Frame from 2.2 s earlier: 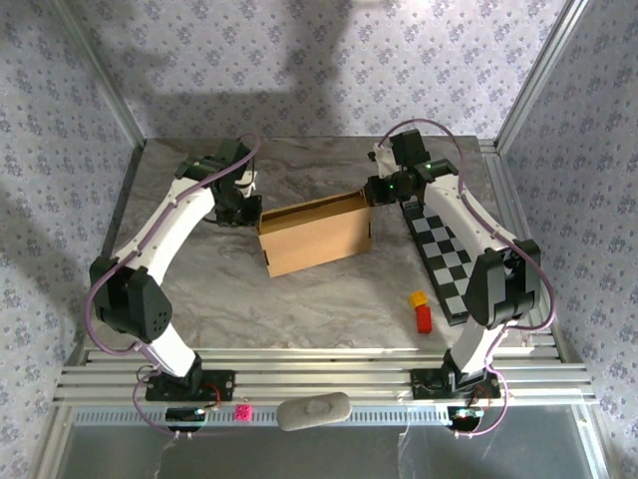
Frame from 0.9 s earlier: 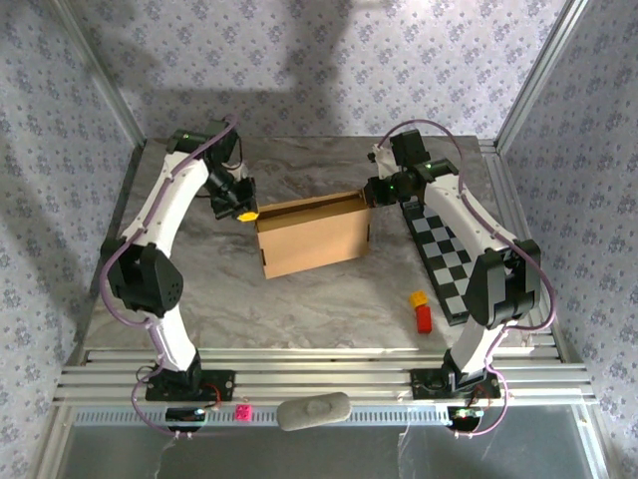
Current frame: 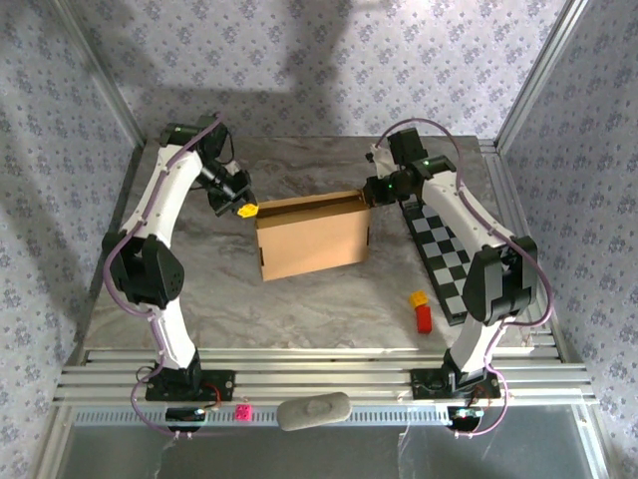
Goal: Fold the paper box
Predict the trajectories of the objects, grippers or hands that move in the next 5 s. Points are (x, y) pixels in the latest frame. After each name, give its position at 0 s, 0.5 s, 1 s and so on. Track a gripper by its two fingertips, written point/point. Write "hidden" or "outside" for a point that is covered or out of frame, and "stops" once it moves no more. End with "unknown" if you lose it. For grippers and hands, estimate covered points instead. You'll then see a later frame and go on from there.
robot's left gripper: (255, 213)/(255, 213) (256, 211)/(256, 211) (256, 209)/(256, 209) (256, 212)/(256, 212) (252, 223)/(259, 217) (237, 229)/(248, 222) (244, 229)/(252, 227) (236, 231)/(248, 229) (250, 224)/(251, 224) (251, 216)/(251, 216) (251, 214)/(251, 214)

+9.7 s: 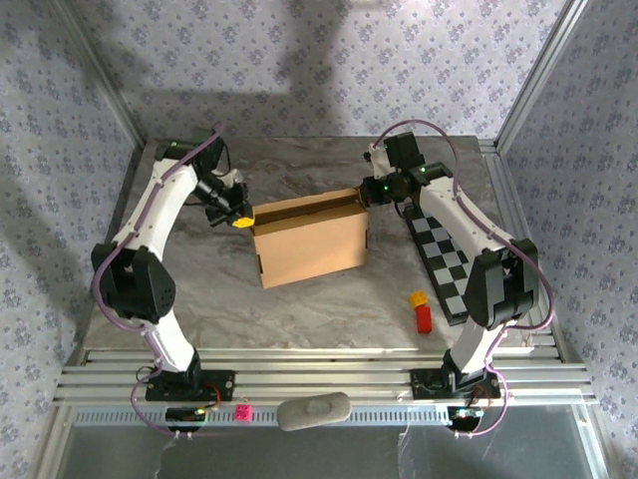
brown cardboard box: (309, 237) (313, 237) (318, 242) (320, 242) (321, 243) (319, 246) (318, 249) stops
robot's left gripper: (251, 223)/(251, 223) (253, 228)/(253, 228) (257, 234)/(257, 234) (262, 237)/(262, 237) (262, 241)/(262, 241) (262, 243)/(262, 243) (257, 240)/(257, 240) (256, 238)/(256, 238) stops
robot's right gripper: (364, 194)/(364, 194) (364, 194)/(364, 194) (367, 197)/(368, 197) (371, 199)/(372, 199) (373, 201)/(373, 201) (373, 205)/(374, 205) (371, 206)/(386, 206) (368, 204)/(385, 237) (367, 210)/(369, 245) (367, 214)/(367, 239) (367, 216)/(367, 237)

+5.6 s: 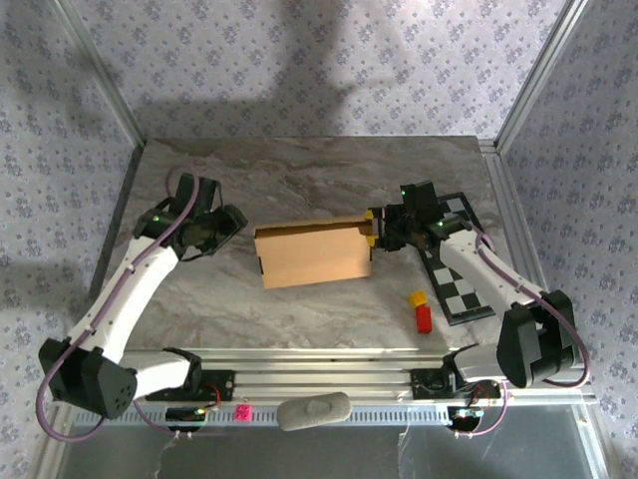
brown cardboard box: (314, 250) (314, 250) (314, 251) (315, 252) (316, 253) (320, 260) (322, 266) (324, 267) (324, 267) (319, 253) (313, 242)
robot's left gripper: (225, 239)/(242, 224) (251, 252)/(258, 227) (257, 249)/(259, 236) (257, 244)/(257, 239) (259, 248)/(260, 243) (260, 269)/(262, 262) (262, 280)/(264, 274) (258, 312)/(261, 305) (254, 268)/(264, 249) (267, 255)/(280, 239) (257, 233)/(271, 218)
robot's right gripper: (367, 219)/(368, 236) (366, 220)/(367, 236) (366, 222)/(367, 236) (366, 225)/(368, 236) (365, 234)/(369, 244) (371, 255)/(375, 265) (374, 269)/(378, 278) (379, 294)/(384, 303) (375, 245)/(390, 266) (355, 236)/(373, 255) (353, 224)/(373, 241)

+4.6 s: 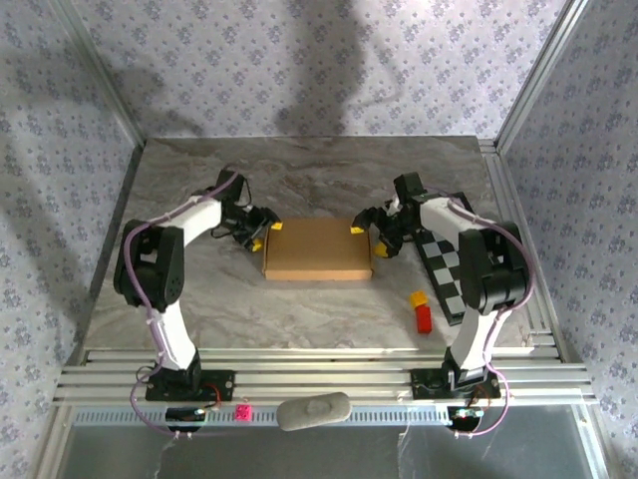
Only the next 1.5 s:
robot's left gripper: (266, 244)/(279, 229) (248, 234)/(269, 214) (181, 206)/(216, 187) (167, 256)/(204, 248)
robot's right gripper: (353, 232)/(371, 250) (359, 219)/(384, 239) (428, 190)/(465, 202) (441, 232)/(477, 240)

